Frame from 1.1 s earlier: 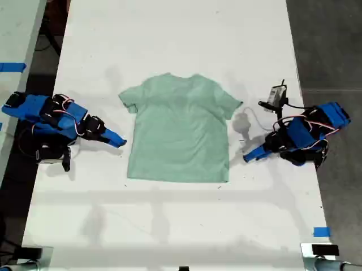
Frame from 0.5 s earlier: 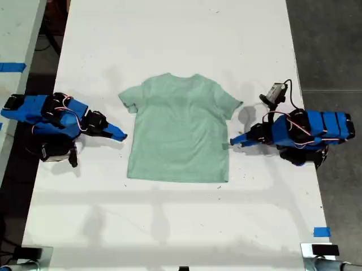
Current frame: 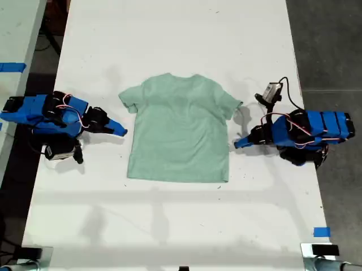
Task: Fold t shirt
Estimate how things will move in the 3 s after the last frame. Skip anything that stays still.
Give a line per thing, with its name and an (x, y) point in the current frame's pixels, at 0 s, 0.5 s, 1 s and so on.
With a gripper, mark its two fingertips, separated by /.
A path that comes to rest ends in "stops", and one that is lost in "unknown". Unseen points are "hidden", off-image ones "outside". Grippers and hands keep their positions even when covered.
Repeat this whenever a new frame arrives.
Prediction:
robot's right gripper: (243, 146)/(239, 145) (247, 121)/(233, 120) (233, 110)/(222, 109) (213, 97)/(211, 97) (190, 115)/(175, 120) (226, 99)/(212, 99) (246, 146)/(239, 145)

